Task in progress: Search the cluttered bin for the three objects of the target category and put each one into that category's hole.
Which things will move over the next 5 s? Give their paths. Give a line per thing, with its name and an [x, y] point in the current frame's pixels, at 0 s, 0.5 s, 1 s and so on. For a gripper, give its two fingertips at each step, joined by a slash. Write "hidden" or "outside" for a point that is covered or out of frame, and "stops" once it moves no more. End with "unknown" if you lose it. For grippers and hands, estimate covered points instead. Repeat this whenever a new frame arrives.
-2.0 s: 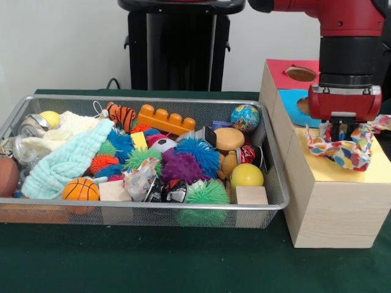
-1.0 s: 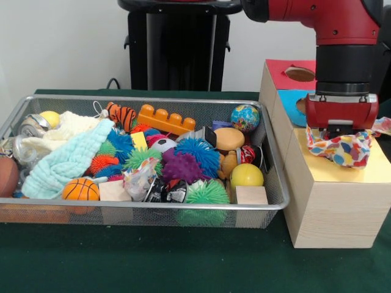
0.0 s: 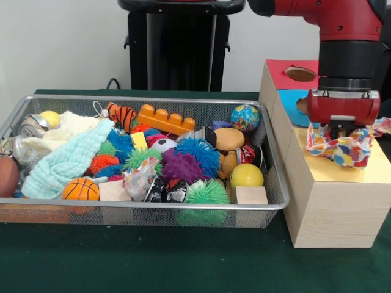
gripper: [338, 162]/[338, 162] [338, 160]/[338, 160] [337, 160]/[337, 160] [339, 147]/[339, 147] [344, 138]/[344, 138] [345, 136]/[345, 136] [350, 113]/[350, 113] [372, 69]/[372, 69] [363, 95]/[363, 95] [352, 113]/[352, 113] [352, 115]/[352, 115]

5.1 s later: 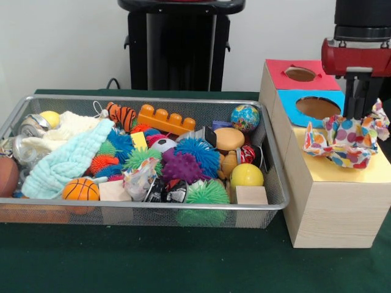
gripper: [351, 115]/[351, 115] [343, 131]/[343, 131] [344, 133]/[344, 133] [346, 135]/[346, 135] [331, 151]/[331, 151] [329, 156]/[329, 156] [346, 131]/[346, 131] [382, 64]/[382, 64] outside [373, 73]/[373, 73] [354, 101]/[354, 101]

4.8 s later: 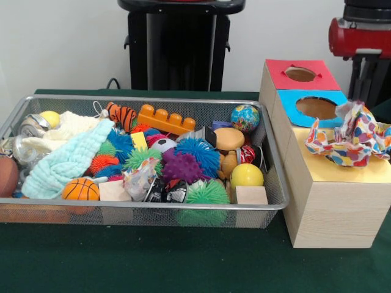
crumpled polka-dot paper: [363, 130] [362, 131] [361, 134] [369, 145] [372, 146] hidden hidden hidden hidden hidden hidden
gripper: [356, 98]/[356, 98] [352, 101]/[352, 101] [351, 113]/[351, 113] [364, 144]/[364, 144] [366, 138]/[366, 138] [342, 76]/[342, 76] [319, 21]/[319, 21] outside outside outside outside

